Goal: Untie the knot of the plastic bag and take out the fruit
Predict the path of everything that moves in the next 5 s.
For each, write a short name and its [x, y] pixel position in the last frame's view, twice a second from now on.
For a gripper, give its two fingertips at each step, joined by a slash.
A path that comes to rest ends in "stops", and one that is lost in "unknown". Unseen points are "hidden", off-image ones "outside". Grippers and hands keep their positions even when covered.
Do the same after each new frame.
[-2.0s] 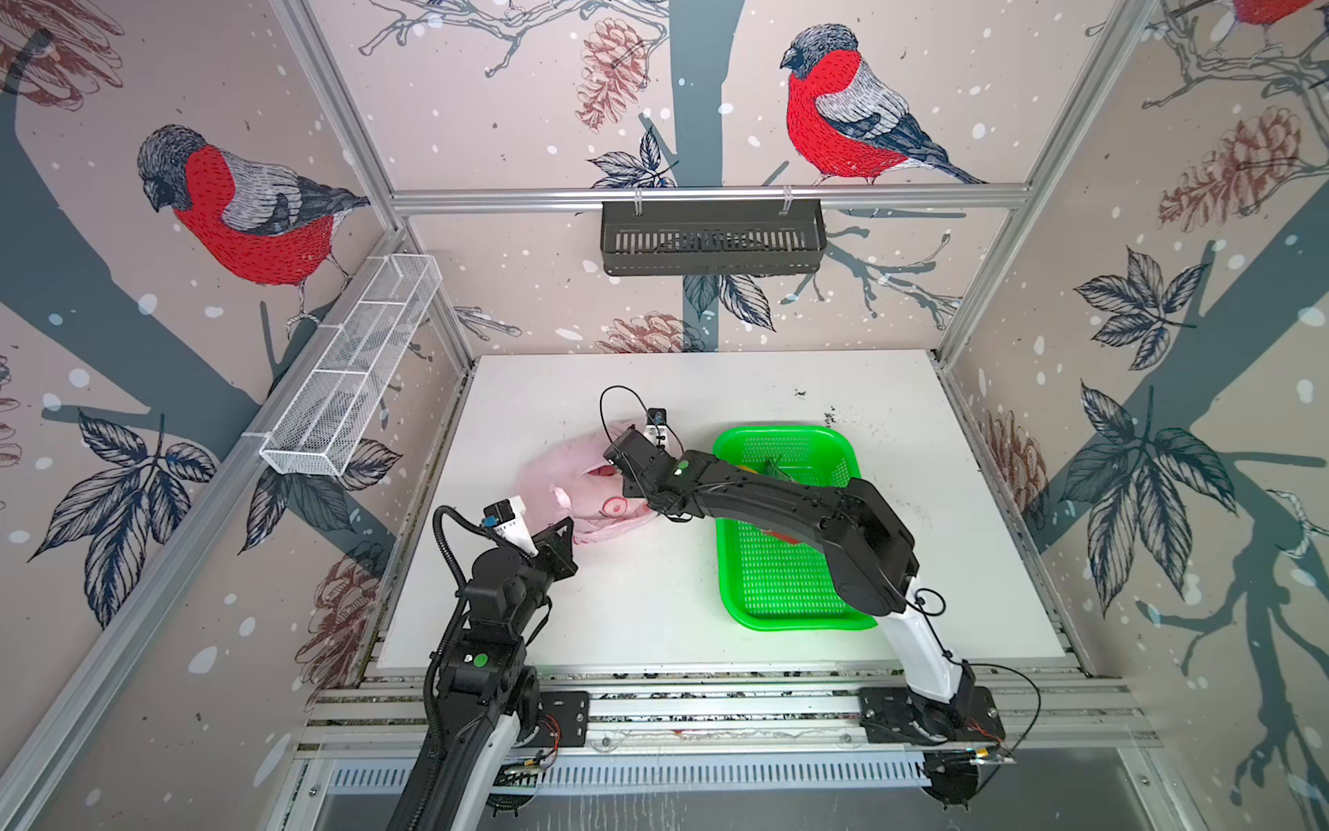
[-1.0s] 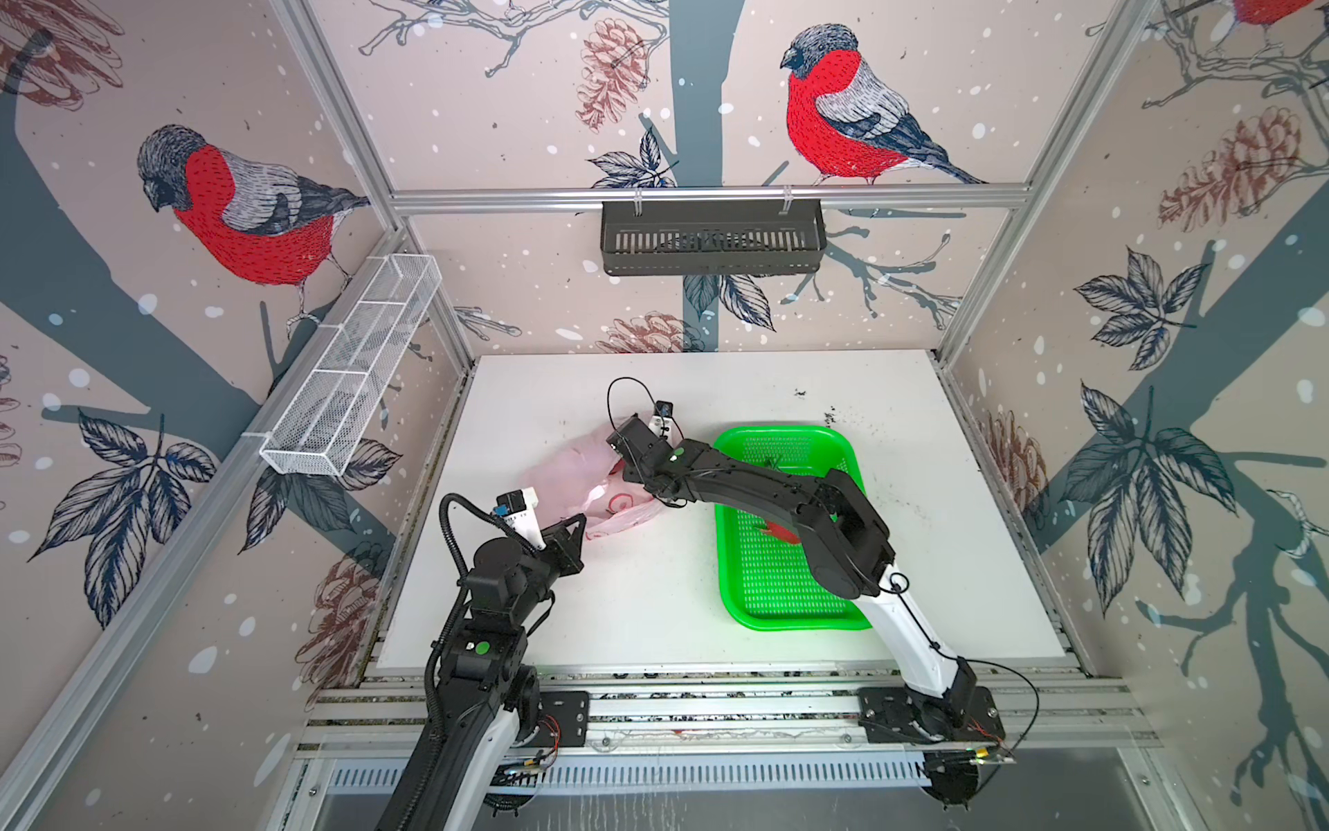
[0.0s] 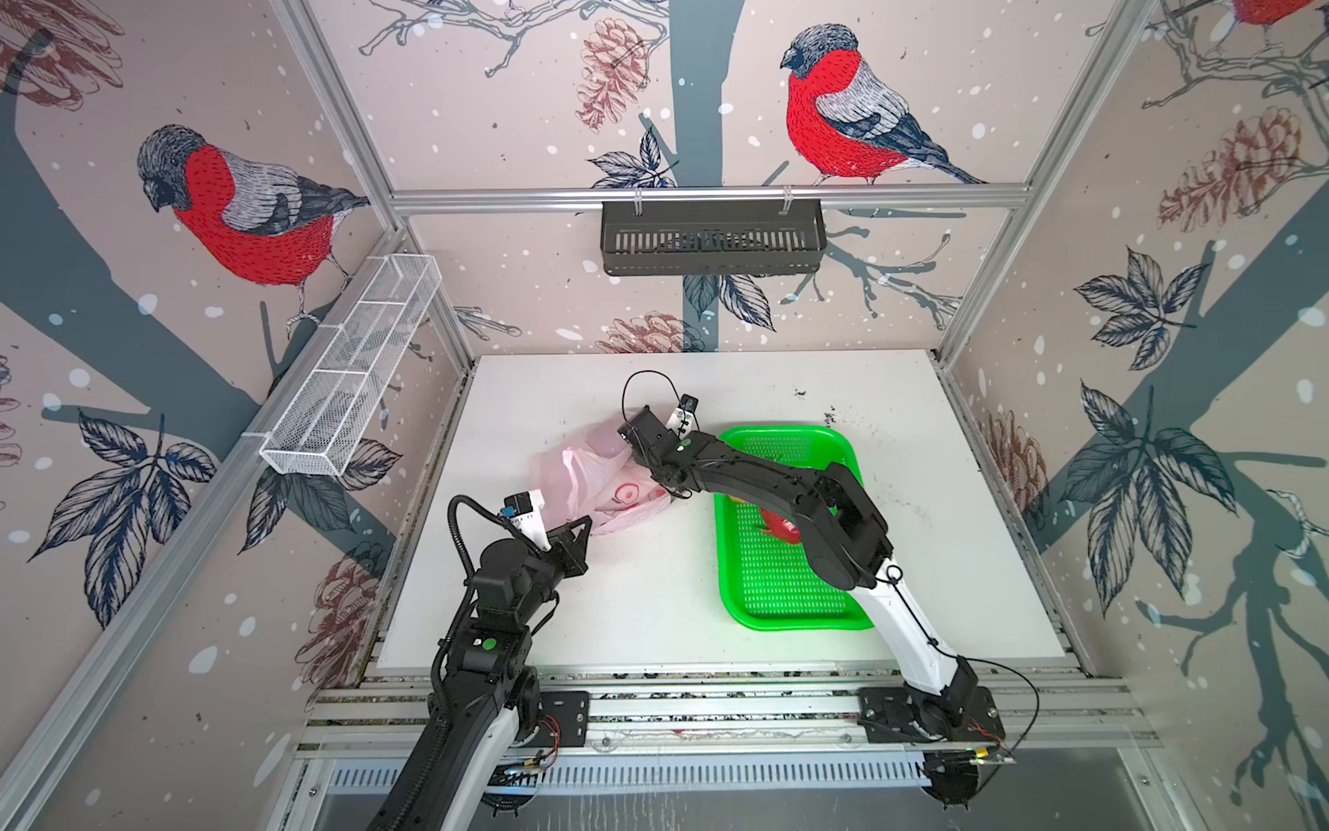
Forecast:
robot's right gripper: [648, 441]/[681, 455] [649, 439]/[685, 455] [650, 437]/[689, 455] [650, 435]/[689, 453] [651, 436]/[686, 453] [654, 440]/[684, 453] [652, 439]/[681, 451] [637, 449]/[667, 459] [629, 462]/[660, 469] [609, 480]/[642, 480] [602, 498]/[634, 491]

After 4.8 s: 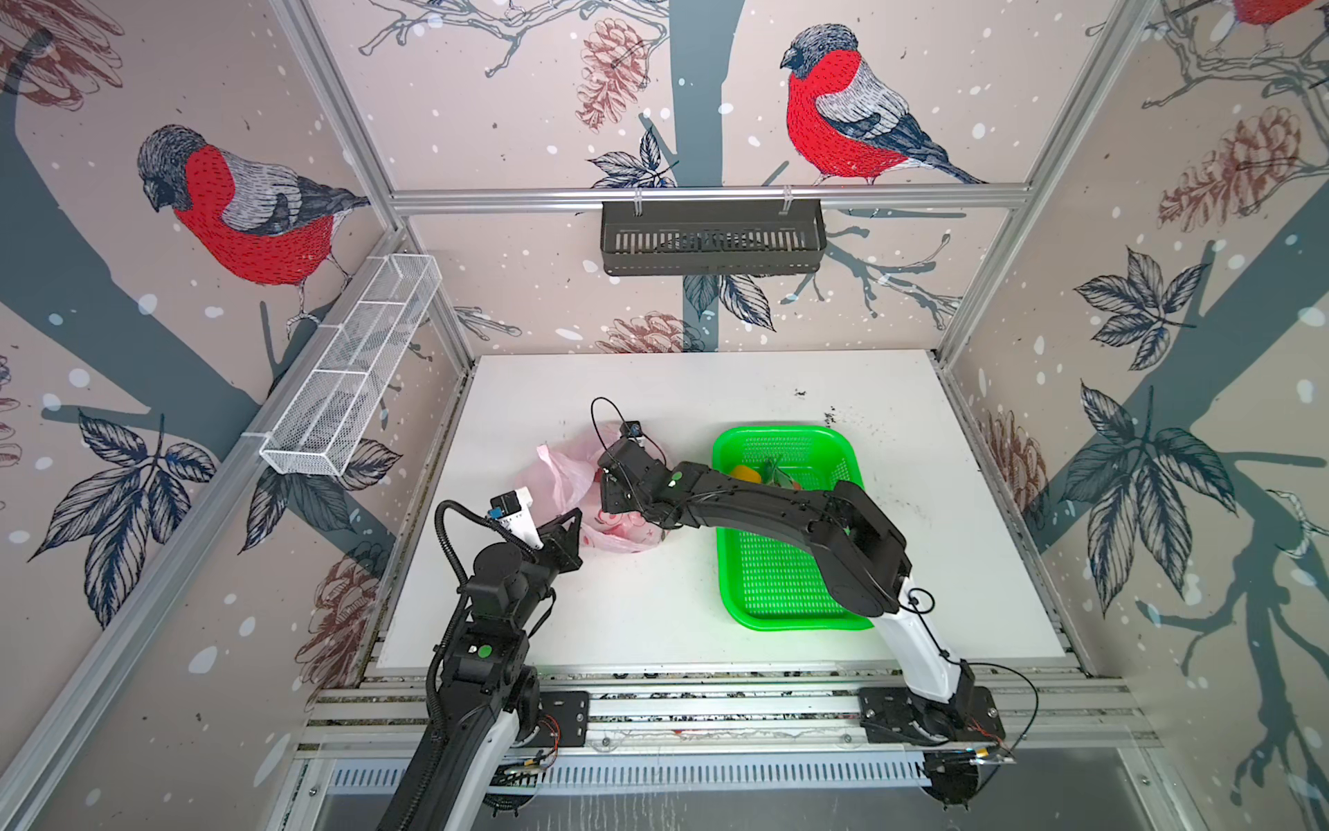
robot's right gripper: [602, 488]/[635, 484] [608, 507]/[640, 499] [614, 496]/[648, 491] [616, 494]/[658, 490] [607, 487]/[652, 483] [605, 487]/[646, 484] [608, 491]/[641, 488] [604, 500]/[639, 495] [608, 490]/[644, 485] [632, 479]/[669, 475] [683, 460]/[720, 460]

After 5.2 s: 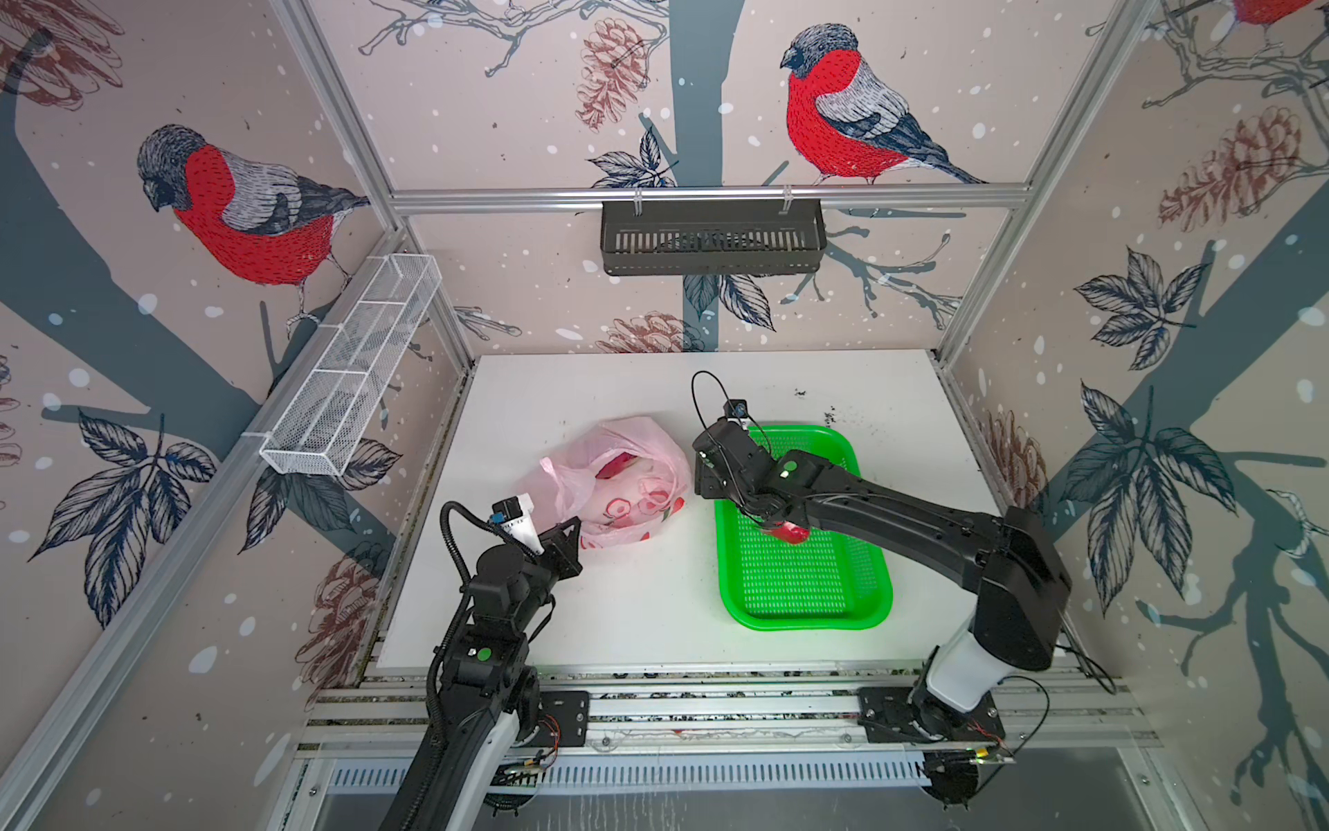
robot's right gripper: [699, 466]/[736, 466] [726, 485]/[762, 487] [732, 494]/[767, 496] [733, 502]/[768, 505] [733, 507]/[767, 510] [734, 512]/[768, 515] [731, 512]/[771, 516] [730, 510]/[772, 514] [728, 503]/[770, 507] [727, 488]/[769, 494] [656, 460]/[686, 464]

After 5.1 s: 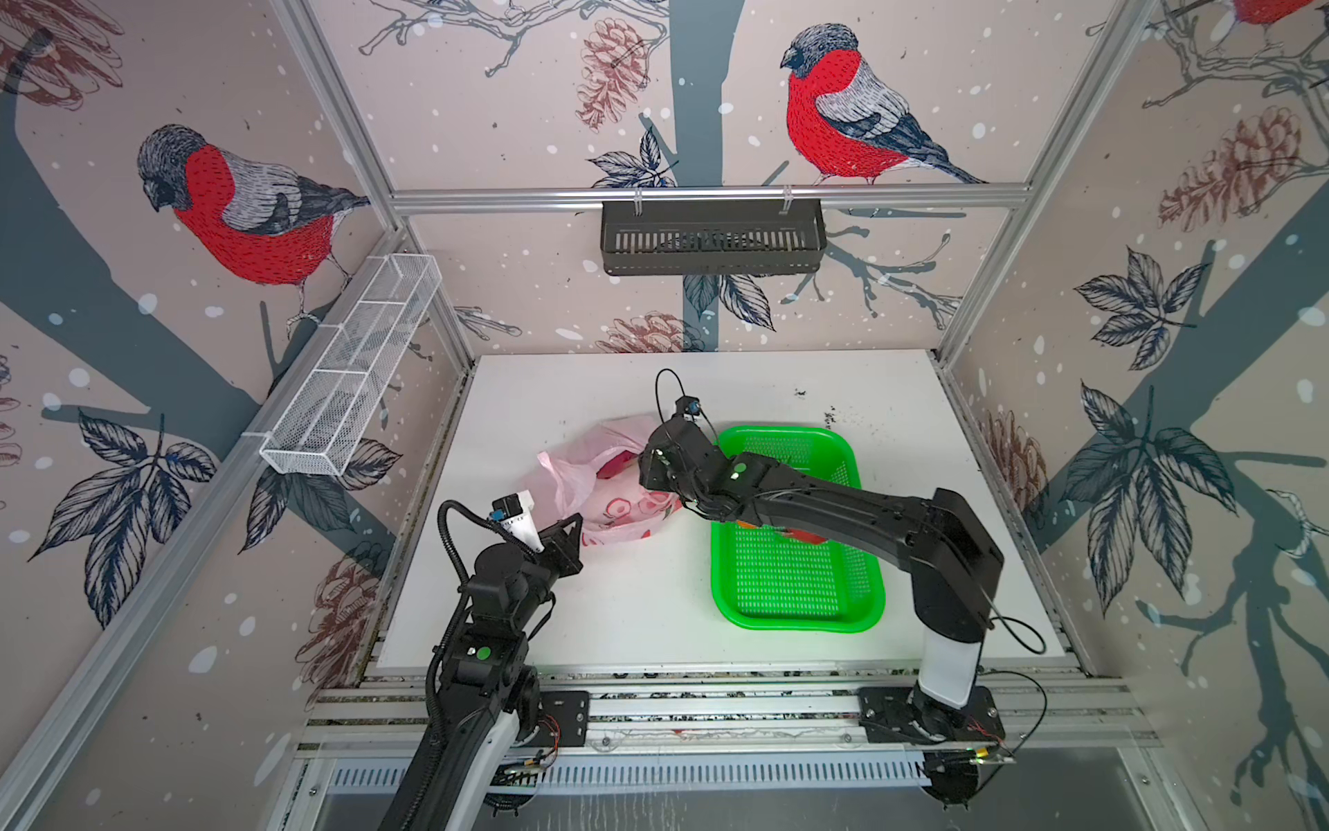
robot's right gripper: [639, 458]/[667, 462] [614, 470]/[634, 475] [620, 467]/[636, 474] [626, 461]/[639, 469] [630, 456]/[642, 465] [629, 453]/[639, 462] [632, 457]/[642, 466] [632, 459]/[640, 466] stops

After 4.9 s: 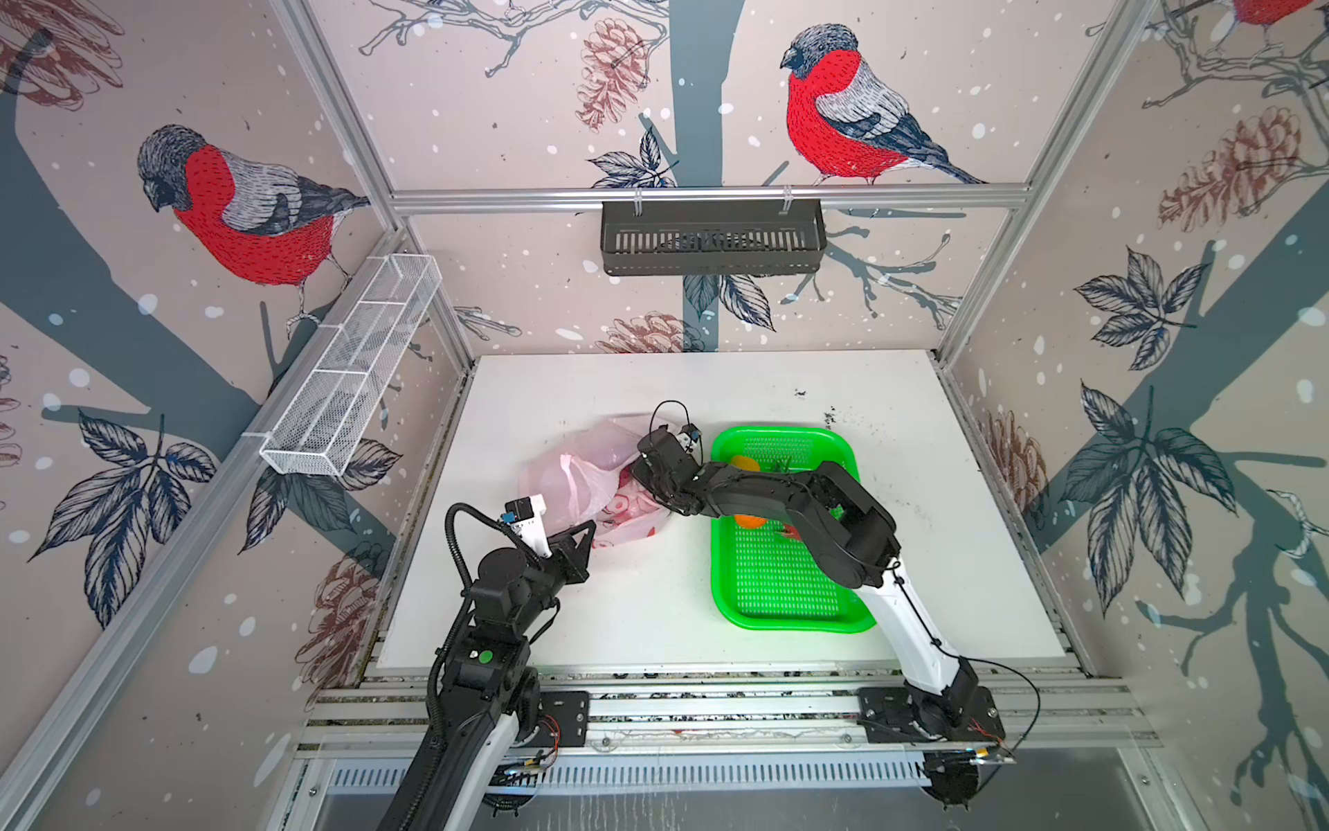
robot's right gripper: [639, 466]/[640, 467] [636, 468]/[639, 470] [612, 458]/[636, 474] [596, 456]/[635, 478] stops

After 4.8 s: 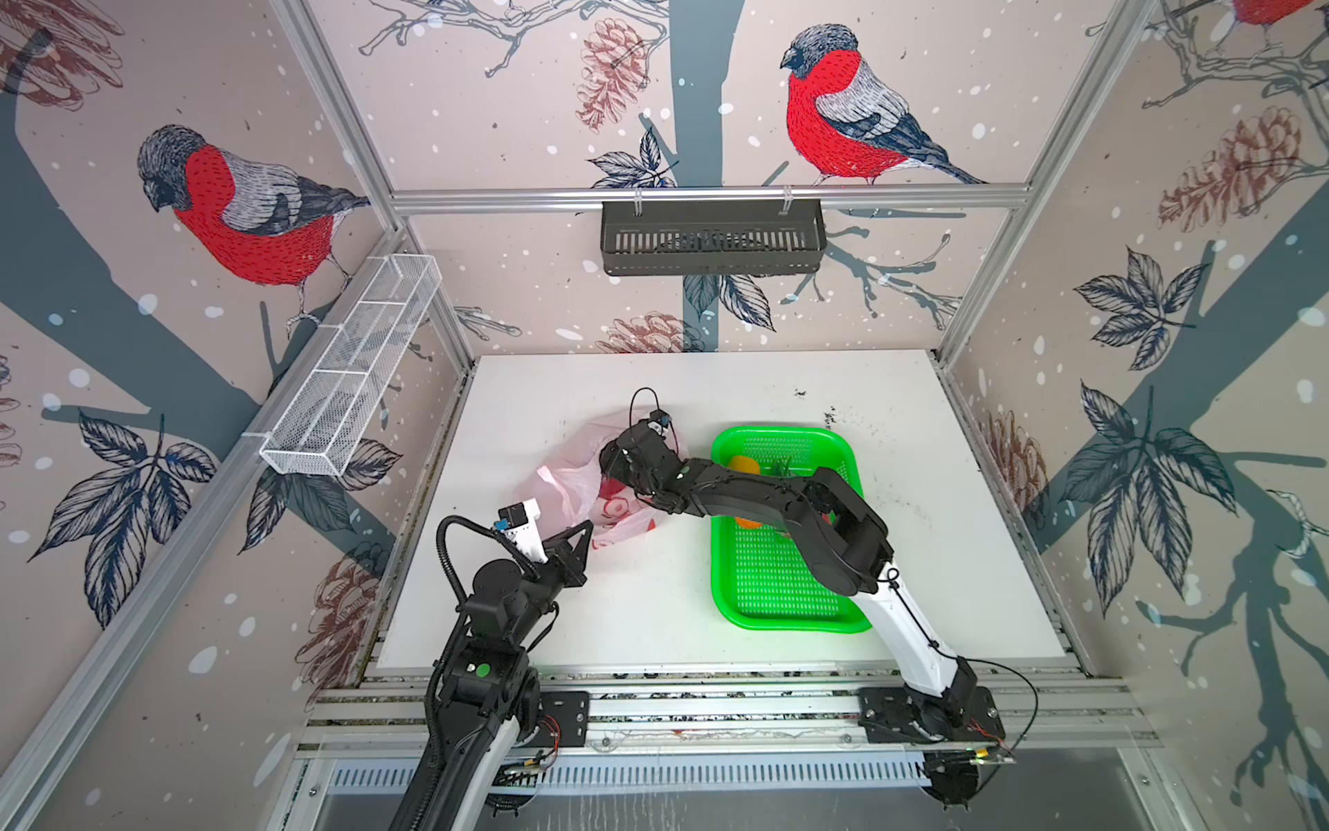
pink dragon fruit: [611, 480] [611, 483] [611, 486] [611, 488] [613, 488] [615, 487] [617, 487] [618, 493] [619, 499] [627, 507] [651, 509]
robot's left gripper: [590, 523]/[590, 523] [587, 522]/[587, 522] [583, 521]/[584, 521] [582, 520]/[583, 519] [581, 519]/[581, 519] [580, 520]/[581, 520] [579, 518]/[579, 518] [576, 512]/[577, 512] [573, 510]/[574, 509] [569, 506]/[570, 505] [563, 501]/[564, 501]
robot's right gripper: [598, 452]/[626, 467] [600, 455]/[629, 469] [600, 460]/[630, 473] [599, 461]/[629, 473] [602, 462]/[633, 474] [612, 464]/[642, 476] [611, 455]/[641, 467] [608, 471]/[640, 480] [604, 479]/[636, 484] [606, 489]/[639, 489] [630, 494]/[663, 492]

